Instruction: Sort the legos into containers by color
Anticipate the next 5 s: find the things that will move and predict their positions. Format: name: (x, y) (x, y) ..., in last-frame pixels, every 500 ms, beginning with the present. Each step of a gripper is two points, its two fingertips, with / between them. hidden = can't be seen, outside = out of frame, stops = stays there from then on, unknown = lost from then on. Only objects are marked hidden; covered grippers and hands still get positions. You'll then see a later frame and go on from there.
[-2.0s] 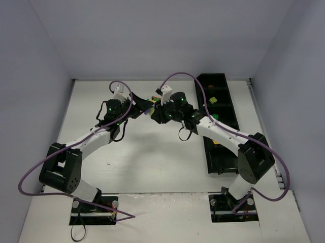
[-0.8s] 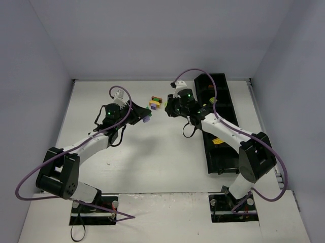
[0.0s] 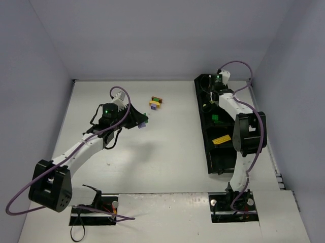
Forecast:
green square brick: (145, 118) (145, 120) (148, 114) (153, 112) hidden hidden hidden hidden (154, 115) (154, 115) (162, 118)
lavender brick: (142, 125) (141, 126) (144, 120) hidden hidden hidden hidden hidden (151, 118) stops
robot's left gripper: (145, 119)/(148, 118) (145, 121)/(148, 120) (149, 114)/(152, 114) (154, 113)/(157, 115) (154, 111)/(157, 113) (155, 112)/(157, 114) (153, 111)/(158, 114) (149, 109)/(158, 116) (150, 115)/(157, 121) (152, 119)/(155, 121) (152, 120)/(155, 122)
robot's right gripper: (210, 94)/(212, 94) (203, 93)/(212, 96) (165, 92)/(170, 91) (152, 105)/(156, 104) (153, 110)/(156, 110) (152, 112)/(154, 112) (152, 113)/(152, 113) (153, 113)/(153, 113) (154, 114)/(155, 114) (154, 114)/(155, 114) (160, 114)/(161, 114)

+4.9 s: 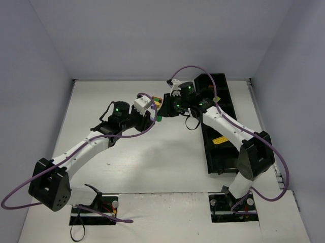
green square brick: (159, 118) (179, 115) (210, 112) (213, 119) (210, 120) stops
lavender brick: (152, 119) (152, 120) (150, 120) (153, 123) (177, 133) (211, 144) hidden hidden (224, 164) stops
robot's left gripper: (152, 119)/(155, 122) (152, 120)/(155, 122) (150, 119)/(152, 121) (150, 121)/(153, 123) (179, 134)/(181, 137) (219, 151)/(221, 154) (225, 152)/(232, 162) (194, 131)/(206, 138) (152, 103)/(164, 105) (147, 108)/(157, 110) (151, 106)/(159, 108)
robot's right gripper: (158, 114)/(159, 114) (179, 111)/(180, 111) (213, 104)/(214, 105) (210, 105)/(220, 110) (218, 83)/(234, 89) (229, 85)/(248, 90) (225, 93)/(245, 96) (215, 91)/(234, 93) (204, 89)/(222, 92) (201, 91)/(218, 95) (199, 92)/(216, 96)

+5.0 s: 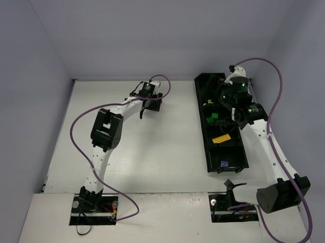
lavender brick: hidden hidden hidden hidden hidden hidden hidden hidden hidden (165, 128) (173, 127)
yellow curved brick: hidden (155, 107) (155, 117) (162, 117) (162, 117) (162, 117) (162, 117) (162, 117) (165, 116) (180, 104) (202, 96)
green square brick: hidden hidden hidden (164, 113) (164, 113) (165, 113) (165, 113) (165, 114) (167, 113) (183, 101) (205, 93)
orange-brown flat brick: (157, 99) (157, 102) (157, 112) (168, 111) (168, 111) (168, 111) (168, 111) (167, 111) (169, 110) (185, 99) (209, 90)
robot's left gripper: (151, 106)/(159, 108) (153, 108)/(156, 108) (152, 119)/(155, 121) (158, 117)/(161, 120) (159, 117)/(161, 120) (159, 118)/(162, 120) (159, 118)/(162, 120) (158, 119)/(161, 122) (157, 121)/(159, 124) (166, 127)/(168, 130) (174, 126)/(176, 128)
robot's right gripper: (199, 92)/(216, 96) (198, 96)/(214, 100) (184, 107)/(197, 110) (173, 110)/(182, 111) (169, 113)/(176, 114) (168, 115)/(172, 115) (168, 115)/(170, 115) (167, 116)/(169, 116) (169, 116)/(171, 116) (188, 102)/(192, 102) (209, 98)/(213, 99)

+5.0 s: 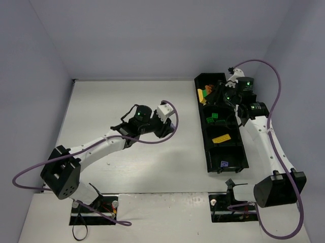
lavender brick: (173, 127) (183, 129) (193, 135) (204, 146) (221, 159) hidden (215, 162) stops
yellow curved brick: (201, 96) (211, 96) (210, 98) (210, 98) (210, 99) (211, 99) (205, 103) (188, 103) (178, 103) (173, 103) (172, 102)
green square brick: (205, 93) (215, 94) (214, 95) (213, 96) (213, 96) (214, 97) (209, 100) (193, 100) (182, 101) (177, 100) (176, 99)
orange-brown flat brick: (209, 90) (219, 92) (218, 93) (218, 94) (218, 94) (219, 95) (213, 97) (197, 97) (185, 97) (180, 97) (179, 96)
robot's left gripper: (172, 126)/(174, 129) (183, 129)/(185, 132) (195, 137)/(196, 141) (204, 147)/(205, 150) (221, 158)/(222, 162) (221, 151)/(226, 162) (200, 138)/(208, 147) (171, 106)/(178, 111) (176, 105)/(180, 109) (169, 100)/(174, 104) (171, 102)/(176, 104)
robot's right gripper: (206, 98)/(210, 98) (216, 99)/(220, 100) (215, 100)/(219, 101) (214, 100)/(218, 101) (214, 101)/(218, 102) (215, 102)/(220, 103) (211, 105)/(215, 106) (197, 105)/(200, 105) (182, 106)/(184, 105) (180, 105)/(182, 105) (179, 104)/(181, 103)

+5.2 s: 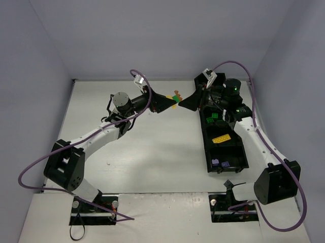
yellow curved brick: (171, 102) (171, 101) (170, 102) (162, 108) (154, 116) (150, 122) (150, 125) (152, 120) (153, 112) (159, 111) (162, 106)
green square brick: (176, 99) (175, 99) (174, 99) (166, 105) (159, 113) (155, 120) (155, 123) (156, 118) (157, 110) (164, 111) (167, 106)
orange-brown flat brick: (179, 96) (178, 96) (181, 94) (195, 83) (211, 74) hidden (204, 83) hidden hidden (206, 84) (206, 84)
robot's left gripper: (172, 99)/(176, 102) (175, 100)/(176, 100) (175, 100)/(176, 100) (165, 105)/(166, 105) (157, 115)/(159, 115) (154, 121)/(156, 122) (153, 122)/(155, 123) (158, 116)/(160, 117) (155, 110)/(157, 113) (163, 110)/(165, 114) (166, 105)/(168, 109)
robot's right gripper: (179, 104)/(180, 103) (178, 104)/(179, 103) (178, 105)/(180, 104) (194, 88)/(197, 88) (207, 80)/(211, 81) (203, 76)/(207, 78) (201, 73)/(208, 78) (193, 74)/(199, 77) (176, 95)/(182, 98) (168, 106)/(173, 108) (168, 109)/(171, 110)

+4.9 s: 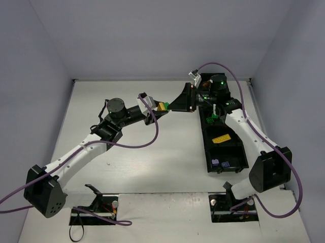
yellow curved brick: (161, 107) (163, 104) (164, 106) (165, 105) (166, 107) (166, 106) (166, 104) (161, 101) (154, 103) (147, 110) (148, 116)
green square brick: (167, 106) (168, 102) (169, 105) (169, 104) (170, 103) (170, 103) (171, 102) (182, 97) (202, 96) hidden (215, 116)
robot's left gripper: (166, 106)/(168, 110) (169, 103)/(171, 107) (170, 105)/(172, 109) (169, 104)/(172, 109) (167, 107)/(170, 114) (168, 105)/(171, 112) (170, 105)/(172, 108) (166, 103)/(168, 106) (158, 103)/(161, 107) (150, 113)/(152, 116) (151, 119)/(153, 122)
robot's right gripper: (168, 109)/(171, 110) (168, 109)/(170, 110) (169, 110)/(170, 110) (170, 109)/(170, 109) (171, 108)/(172, 108) (172, 107)/(172, 108) (172, 107)/(172, 107) (180, 102)/(181, 102) (196, 98)/(200, 99) (215, 105)/(219, 107) (213, 111)/(217, 113)

